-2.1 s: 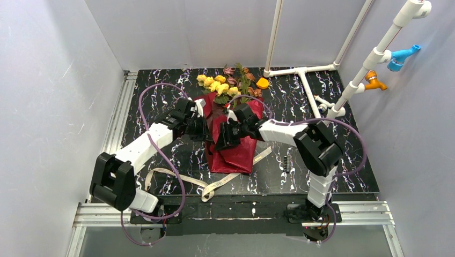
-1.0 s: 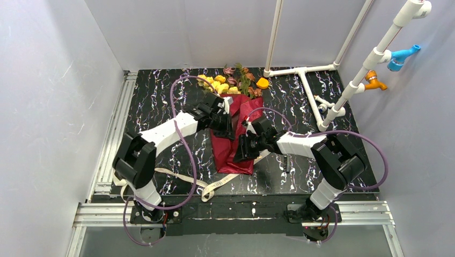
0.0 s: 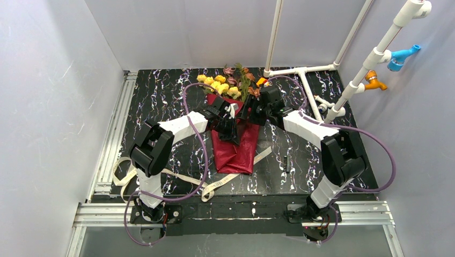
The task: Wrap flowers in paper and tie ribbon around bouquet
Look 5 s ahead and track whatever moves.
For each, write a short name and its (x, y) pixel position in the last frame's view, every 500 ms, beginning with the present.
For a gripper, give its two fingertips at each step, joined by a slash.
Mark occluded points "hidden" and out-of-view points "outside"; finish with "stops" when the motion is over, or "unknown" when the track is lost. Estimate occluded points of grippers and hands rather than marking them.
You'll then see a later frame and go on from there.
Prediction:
left gripper: (234, 145)/(239, 143) (234, 145)/(239, 143) (233, 143)/(242, 143) (231, 148)/(238, 147) (230, 154)/(236, 153) (231, 160)/(237, 158) (231, 160)/(237, 158) (231, 157)/(237, 156) (230, 117)/(239, 116) (222, 92)/(233, 90) (212, 89)/(221, 85)
right gripper: (239, 117)/(248, 122) (242, 120)/(248, 123) (246, 119)/(251, 122) (250, 121)/(256, 124) (252, 124)/(259, 127) (251, 128)/(259, 131) (252, 131)/(267, 135) (252, 130)/(260, 133) stops

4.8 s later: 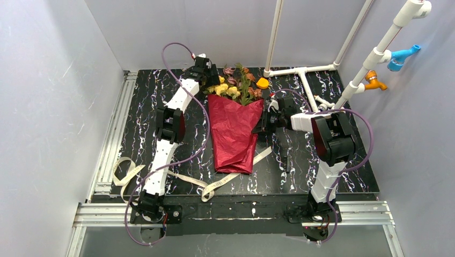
red wrapping paper: (235, 132) (234, 133) (235, 135) (234, 135) (232, 135) (231, 136) (231, 136) (229, 136) (229, 135) (228, 127) (227, 121)
bunch of artificial flowers: (232, 85) (240, 87) (238, 89) (235, 89) (234, 89) (233, 89) (232, 89) (229, 88) (228, 87) (226, 83) (225, 79)
left gripper: (209, 89)/(220, 85) (216, 90)/(222, 86) (216, 93)/(222, 90) (216, 89)/(226, 89) (209, 113)/(220, 113) (207, 126)/(220, 127) (209, 128)/(223, 129) (211, 127)/(225, 127) (208, 128)/(220, 129) (199, 152)/(208, 153) (195, 179)/(203, 178)
right gripper: (252, 131)/(257, 133) (250, 133)/(256, 134) (251, 133)/(257, 134) (252, 133)/(257, 134) (250, 133)/(255, 134) (247, 129)/(255, 131) (244, 122)/(254, 124) (237, 124)/(247, 125) (235, 124)/(245, 125) (235, 116)/(243, 117) (233, 110)/(242, 112)

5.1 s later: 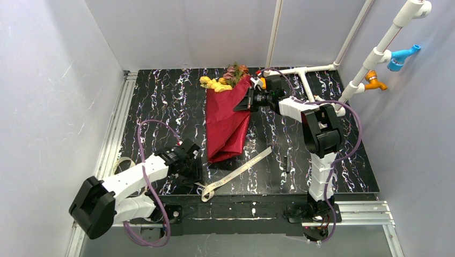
red wrapping paper: (227, 120) (227, 117) (229, 112) (229, 113) (229, 117) (224, 122) (218, 127) (213, 132) (213, 139) (213, 146) (214, 150)
bunch of artificial flowers: (225, 78) (226, 77) (229, 74) (229, 74) (228, 76) (225, 80) (221, 83) (217, 86) (215, 91) (213, 95) (212, 97)
cream ribbon: (192, 180) (202, 176) (201, 171) (197, 165) (192, 159) (191, 157) stops
left gripper: (194, 184)/(203, 182) (211, 176)/(219, 175) (207, 169)/(212, 167) (199, 156)/(204, 154) (200, 138)/(205, 136) (195, 134)/(202, 130) (188, 133)/(197, 127) (184, 132)/(194, 126) (192, 137)/(202, 132) (200, 142)/(211, 139) (204, 145)/(216, 143)
right gripper: (233, 109)/(242, 111) (234, 107)/(242, 108) (235, 102)/(243, 104) (236, 103)/(244, 104) (236, 107)/(244, 108) (231, 111)/(239, 112) (224, 115)/(232, 116) (218, 119)/(227, 121) (218, 126)/(227, 128) (218, 133)/(227, 135) (225, 136)/(238, 140)

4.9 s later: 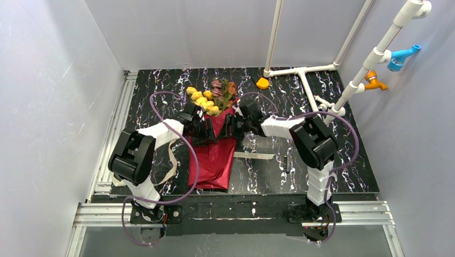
cream ribbon: (191, 155) (191, 155) (191, 155) (191, 154) (191, 153) (191, 153) (191, 154) (192, 154) (193, 153) (198, 148) (206, 144)
right gripper: (218, 137)/(230, 138) (248, 132)/(265, 144) (259, 144)/(278, 161) (259, 149)/(274, 163) (259, 152)/(269, 162) (249, 144)/(266, 162) (247, 144)/(262, 159) (251, 149)/(258, 155) (259, 144)/(264, 147) (281, 123)/(285, 126) (297, 109)/(300, 113)

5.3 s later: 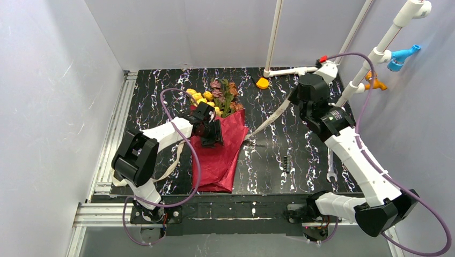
cream ribbon: (205, 143) (198, 145) (190, 147) (189, 149) (189, 151) (189, 151) (188, 150) (188, 150) stops
left gripper: (212, 146)/(223, 144) (197, 152)/(208, 149) (183, 157)/(192, 154) (176, 162)/(184, 157) (169, 167)/(177, 160) (165, 167)/(174, 160) (162, 166)/(171, 160) stops
right gripper: (289, 99)/(292, 103) (239, 113)/(243, 117) (189, 126)/(194, 130) (180, 132)/(189, 139) (176, 137)/(187, 148) (174, 139)/(185, 149) (174, 140)/(183, 148) (173, 142)/(182, 147) (170, 139)/(178, 144) (166, 134)/(174, 140) (163, 132)/(171, 138)

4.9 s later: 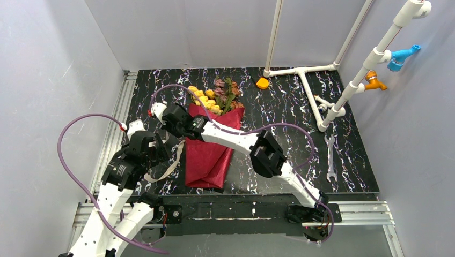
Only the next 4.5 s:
left gripper: (159, 164)/(169, 158) (158, 165)/(166, 156) (149, 173)/(157, 163) (146, 181)/(154, 171) (150, 170)/(157, 163) (160, 150)/(166, 144) (177, 140)/(185, 136) (182, 140)/(191, 135) (167, 156)/(173, 150) (156, 160)/(164, 154)
right gripper: (163, 131)/(171, 137) (166, 136)/(177, 144) (191, 131)/(203, 145) (211, 131)/(222, 148) (218, 130)/(228, 148) (223, 126)/(231, 145) (230, 126)/(235, 147) (234, 127)/(237, 149) (231, 129)/(235, 151) (231, 129)/(235, 151)

